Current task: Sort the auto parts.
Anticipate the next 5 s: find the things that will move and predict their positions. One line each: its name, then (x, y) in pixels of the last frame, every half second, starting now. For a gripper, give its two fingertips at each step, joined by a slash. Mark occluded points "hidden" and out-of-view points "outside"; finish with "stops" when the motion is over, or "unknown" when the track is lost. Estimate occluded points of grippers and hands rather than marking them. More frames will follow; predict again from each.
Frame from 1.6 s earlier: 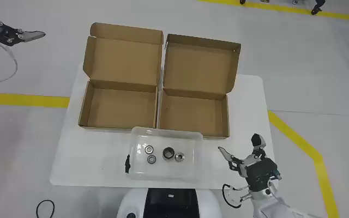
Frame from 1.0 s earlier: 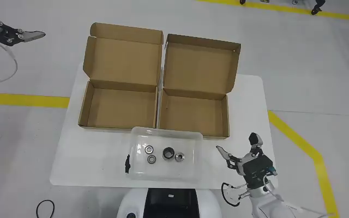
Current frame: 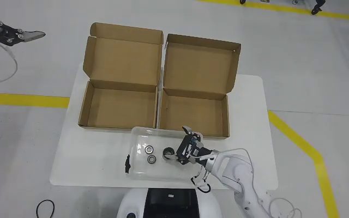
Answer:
large dark needle roller bearing: (168, 154) hidden hidden hidden (168, 154) (166, 153) (155, 146) (148, 132) (150, 111) (153, 99) (156, 93)
robot's right gripper: (165, 159)/(183, 127) (165, 158)/(183, 127) (160, 171)/(170, 137) (161, 167)/(168, 144) (164, 166)/(170, 144) (163, 159)/(166, 149) (153, 155)/(157, 144) (143, 140)/(147, 127) (147, 121)/(153, 103) (147, 115)/(155, 92) (154, 102)/(163, 77)

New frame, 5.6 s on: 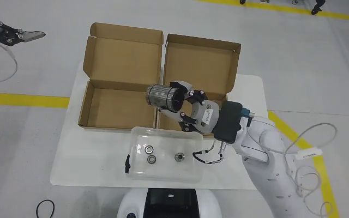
large dark needle roller bearing: (165, 98) (162, 105) hidden hidden hidden hidden (178, 110) hidden (178, 110) stops
robot's right gripper: (161, 110)/(168, 91) (156, 113)/(163, 101) (165, 115)/(172, 106) (168, 114)/(176, 107) (170, 111)/(177, 104) (170, 111)/(178, 105) (162, 116)/(185, 96) (151, 125)/(175, 92) (162, 171)/(174, 133) (169, 175)/(176, 142) (173, 174)/(181, 145)

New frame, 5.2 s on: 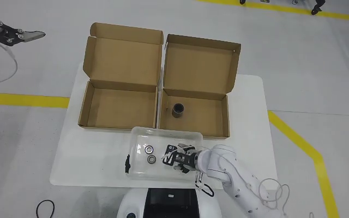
small silver metal cylinder: hidden (179, 157) (171, 152) (160, 133) (157, 110) (157, 90) (163, 84) (169, 82) (166, 94) (162, 109) hidden
robot's right gripper: (175, 171)/(182, 146) (176, 166)/(180, 152) (169, 159)/(170, 154) (155, 141)/(156, 136) (152, 116)/(155, 109) (152, 96)/(155, 88) (157, 93)/(161, 83) (163, 91)/(168, 80) (159, 93)/(162, 85) (154, 115)/(157, 110) (171, 114)/(174, 110)

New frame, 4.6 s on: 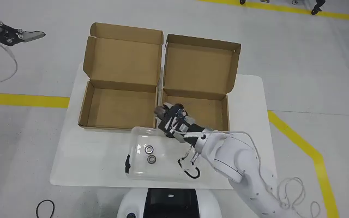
small silver metal cylinder: (161, 112) hidden hidden hidden (190, 116) hidden hidden hidden (190, 116) stops
robot's right gripper: (156, 117)/(160, 112) (175, 114)/(179, 111) (187, 120)/(191, 118) (189, 115)/(193, 113) (189, 115)/(192, 113) (180, 118)/(199, 109) (173, 116)/(198, 101) (150, 132)/(169, 103) (145, 159)/(154, 134) (146, 166)/(153, 143) (144, 159)/(150, 143)

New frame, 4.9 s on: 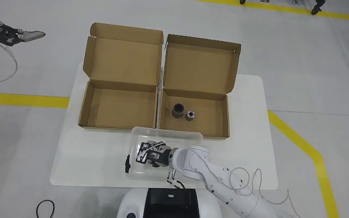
small tapered roller bearing: (149, 149) (149, 149) (149, 149) (148, 148) (145, 144) (142, 141) (141, 131) (143, 102) (159, 74) (177, 54) (185, 51)
robot's right gripper: (145, 161)/(150, 144) (143, 163)/(152, 139) (142, 162)/(150, 141) (146, 155)/(151, 144) (143, 148)/(144, 145) (136, 150)/(137, 145) (138, 137)/(139, 131) (139, 109)/(141, 102) (155, 84)/(158, 74) (173, 64)/(177, 54) (183, 58)/(187, 48)

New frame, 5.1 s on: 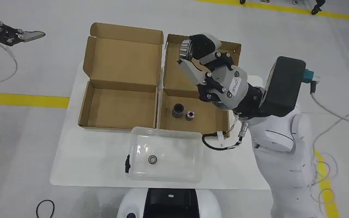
small tapered roller bearing: (186, 51) (164, 77) (141, 103) (137, 104) (133, 106) (131, 110) (129, 112) (133, 116) stops
robot's right gripper: (181, 61)/(186, 51) (160, 84)/(163, 77) (137, 108)/(140, 103) (130, 110)/(132, 106) (129, 107)/(131, 104) (127, 113)/(129, 110) (124, 116)/(129, 110) (117, 118)/(125, 105) (106, 119)/(113, 102) (123, 134)/(131, 113) (139, 161)/(141, 140)

